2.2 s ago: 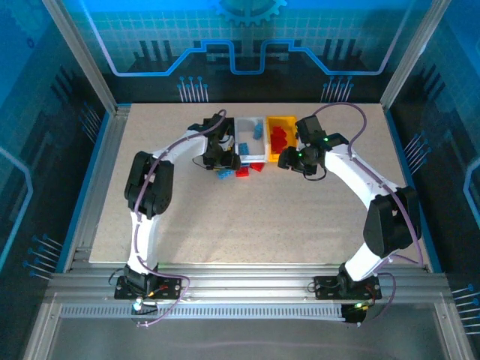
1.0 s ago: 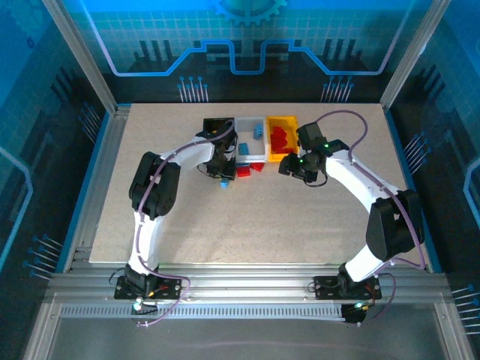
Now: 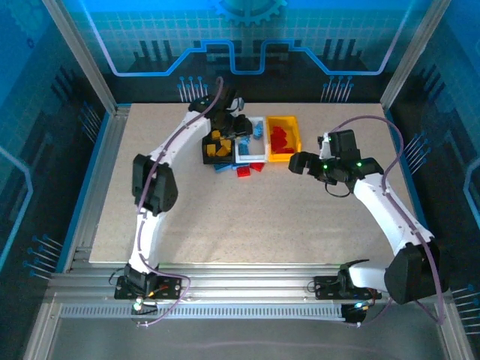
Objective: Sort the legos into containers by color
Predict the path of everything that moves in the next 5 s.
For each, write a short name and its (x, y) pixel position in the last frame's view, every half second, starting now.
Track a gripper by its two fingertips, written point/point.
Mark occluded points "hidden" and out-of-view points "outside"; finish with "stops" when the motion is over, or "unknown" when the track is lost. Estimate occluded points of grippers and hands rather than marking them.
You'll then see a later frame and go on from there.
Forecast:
white bin: (251, 139) (250, 139) (248, 139) (247, 139) (245, 135) stops
yellow bin: (283, 139) (282, 139) (282, 139) (281, 139) (277, 134) (275, 130) stops
blue lego brick: (245, 138) (248, 140) (252, 142) (255, 145) (252, 141) (251, 138) (251, 138) hidden hidden hidden (251, 138)
red lego brick: (257, 166) (257, 166) (257, 166) (257, 166) (257, 166) (254, 170) (248, 180) (248, 180) (248, 180) (250, 179) (266, 161)
red lego brick: (243, 172) (243, 172) (243, 172) (243, 172) (243, 172) (241, 174) (237, 181) stops
robot's left gripper: (244, 135)/(249, 134) (241, 137)/(250, 134) (230, 144)/(243, 139) (206, 185)/(222, 180) (195, 175)/(212, 169) (195, 168)/(212, 162) (192, 179)/(209, 172) (190, 183)/(208, 176) (188, 188)/(207, 181) (187, 189)/(206, 181) (192, 188)/(211, 181)
robot's right gripper: (292, 165)/(315, 172) (295, 176)/(319, 183) (282, 182)/(292, 186) (272, 172)/(276, 173) (268, 160)/(272, 162) (258, 157)/(265, 160) (248, 174)/(259, 175) (243, 176)/(257, 172) (243, 188)/(256, 179) (249, 184)/(254, 179) (261, 171)/(268, 170)

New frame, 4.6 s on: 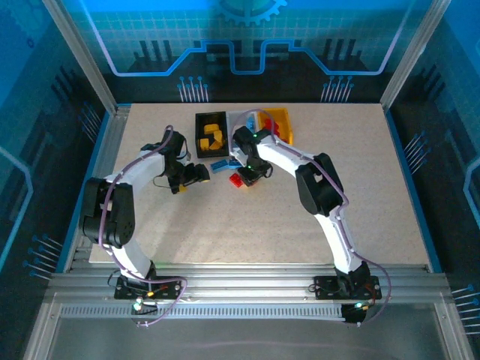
red lego brick: (250, 179) (270, 156) (270, 138) (271, 139) hidden (271, 138) stops
red lego brick: (236, 180) (236, 180) (236, 180) (236, 180) (236, 180) (236, 180) (236, 180) (236, 180) (250, 171) (272, 152) (281, 129)
robot's left gripper: (187, 189)/(206, 181) (196, 187)/(215, 181) (196, 190)/(216, 184) (195, 190)/(215, 185) (198, 189)/(217, 181) (183, 198)/(200, 184) (182, 201)/(199, 187) (183, 201)/(200, 187) (184, 202)/(200, 188) (190, 201)/(207, 188) (194, 199)/(211, 186)
robot's right gripper: (249, 183)/(255, 179) (265, 158)/(271, 158) (266, 133)/(272, 136) (266, 134)/(275, 140) (262, 142)/(274, 145) (227, 182)/(241, 174) (232, 183)/(245, 173) (232, 184)/(242, 177) (236, 186)/(241, 182) (276, 144)/(281, 148) (279, 122)/(284, 127)

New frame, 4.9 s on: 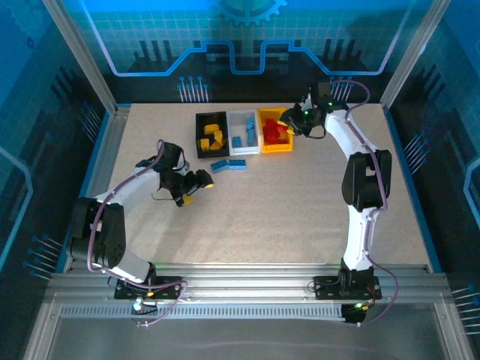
robot's left gripper: (194, 199)/(211, 186) (194, 200)/(211, 187) (195, 180)/(215, 169) (203, 165)/(223, 160) (210, 165)/(230, 161) (219, 174)/(238, 174) (218, 177)/(235, 179) (217, 177)/(229, 179) (218, 177)/(225, 178) (214, 182)/(221, 183) (210, 178)/(217, 179)
robot's right gripper: (280, 123)/(284, 128) (277, 123)/(285, 132) (277, 132)/(287, 141) (273, 151)/(284, 160) (274, 154)/(286, 162) (269, 157)/(281, 164) (268, 164)/(280, 171) (268, 163)/(280, 171) (266, 166)/(278, 173) stops

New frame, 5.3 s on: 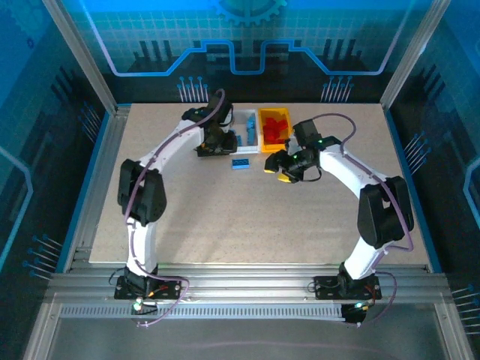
blue lego brick: (240, 164) (240, 164) (240, 164) (240, 164) hidden hidden hidden (241, 165) (246, 171) (251, 177) (253, 170)
robot's left gripper: (225, 149)/(232, 150) (239, 137)/(246, 138) (235, 140)/(248, 140) (210, 159)/(229, 156) (189, 207)/(212, 196) (175, 221)/(198, 213) (174, 224)/(198, 216) (175, 223)/(200, 216) (176, 222)/(201, 214) (177, 220)/(201, 212) (188, 212)/(210, 204)
robot's right gripper: (266, 170)/(278, 177) (275, 170)/(287, 178) (275, 172)/(287, 179) (266, 180)/(280, 185) (230, 170)/(255, 165) (227, 171)/(252, 164) (227, 170)/(251, 166) (231, 166)/(254, 164) (235, 165)/(252, 164) (239, 168)/(253, 167) (249, 184)/(265, 184)

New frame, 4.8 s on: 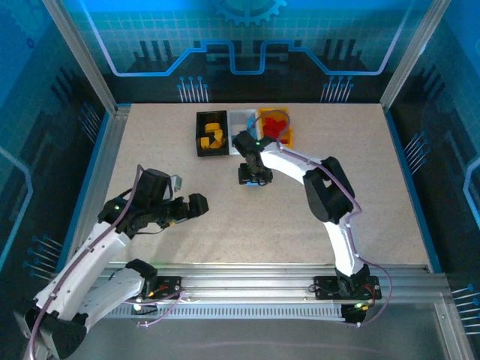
blue lego brick: (254, 181) (251, 153) (247, 125) (244, 121) (241, 124) (240, 128) stops
robot's left gripper: (183, 216)/(206, 207) (194, 209)/(217, 200) (198, 201)/(220, 192) (197, 208)/(218, 197) (198, 211)/(219, 198) (197, 212)/(217, 197) (191, 214)/(211, 199) (183, 217)/(203, 201) (182, 217)/(202, 201) (182, 216)/(201, 201) (179, 207)/(200, 195)
robot's right gripper: (246, 181)/(261, 181) (247, 169)/(264, 170) (235, 118)/(250, 123) (226, 105)/(238, 113) (230, 111)/(241, 120) (230, 122)/(241, 132) (234, 121)/(244, 131) (229, 111)/(242, 127) (230, 108)/(243, 125) (224, 100)/(242, 113) (230, 128)/(255, 123)

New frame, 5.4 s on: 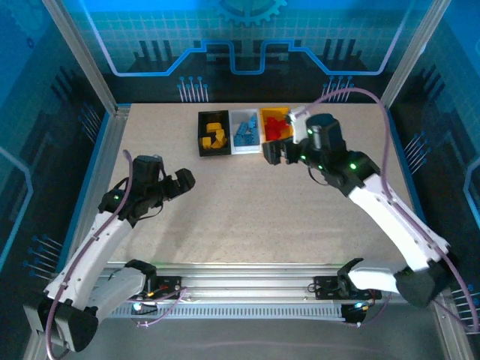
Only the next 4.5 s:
robot's left gripper: (166, 191)/(189, 179) (157, 183)/(183, 176) (148, 183)/(176, 180) (145, 171)/(173, 167) (147, 170)/(174, 167) stops
robot's right gripper: (267, 144)/(295, 134) (319, 159)/(351, 155) (322, 172)/(350, 172) (315, 173)/(340, 173) (310, 171)/(333, 168) (308, 166)/(331, 163) (306, 169)/(328, 164) stops

